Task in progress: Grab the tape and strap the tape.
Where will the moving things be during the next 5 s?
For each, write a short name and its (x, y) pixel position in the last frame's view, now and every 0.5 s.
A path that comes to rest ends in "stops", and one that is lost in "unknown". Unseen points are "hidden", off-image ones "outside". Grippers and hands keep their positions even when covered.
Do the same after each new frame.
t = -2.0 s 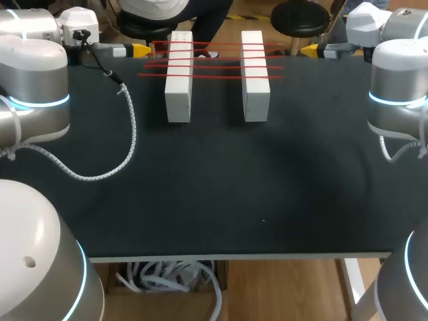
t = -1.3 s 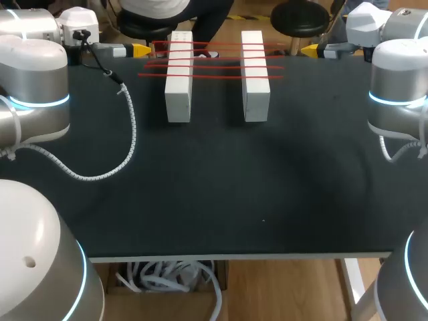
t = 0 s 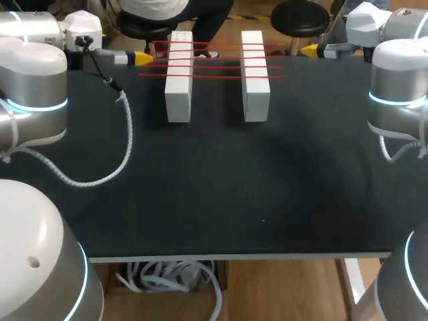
robot's left gripper: (129, 46) (128, 55) (122, 56) (115, 57) (118, 62) (129, 65) (132, 67) (136, 69) (138, 71) (141, 72) (143, 68)

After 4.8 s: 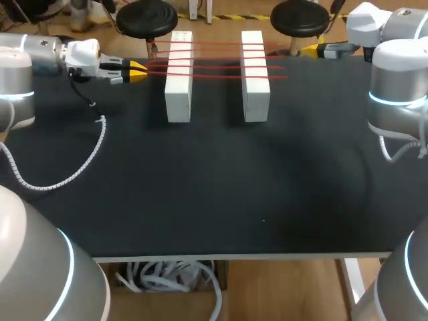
thin red strap: (215, 76) (217, 75) (218, 75) (218, 75) (218, 75) (224, 76) (228, 72) (232, 58) (236, 51) stops
robot's left gripper: (142, 70) (145, 66) (145, 65) (145, 65) (145, 65) (150, 67) (157, 61) (160, 46) (162, 36) stops

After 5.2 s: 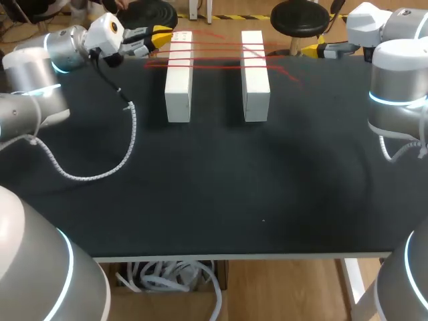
thin red strap: (240, 45) (245, 37) (251, 35) (245, 36) stops
robot's right gripper: (324, 34) (324, 34) (324, 34) (324, 32) (315, 24) (306, 41) (309, 56) (316, 62) (315, 62) (312, 70) (310, 63)

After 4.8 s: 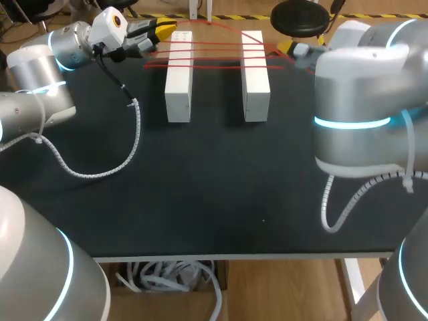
robot's right gripper: (308, 65) (312, 59) (316, 63) (311, 90) (300, 96) (295, 97) (296, 92) (296, 91) (288, 93) (288, 88) (289, 88)

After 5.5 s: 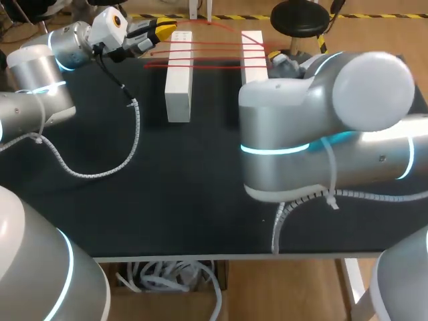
robot's right gripper: (290, 87) (292, 88) (288, 77) (287, 75) (281, 64) (280, 62) (274, 50) (269, 38) (267, 30) (273, 29) (283, 24)

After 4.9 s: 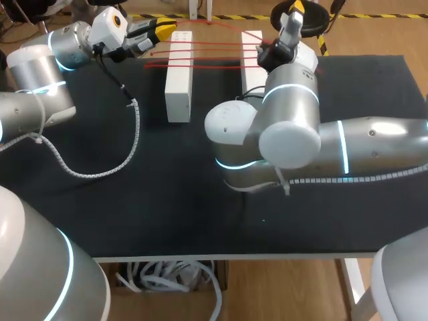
thin red strap: (249, 34) (250, 33) (251, 32) (251, 32) (252, 30) (254, 27) (256, 23) stops
robot's right gripper: (281, 25) (292, 27) (301, 31) (305, 31) (306, 32) (308, 36) (308, 39) (309, 33) (306, 37) (308, 39) (307, 35)

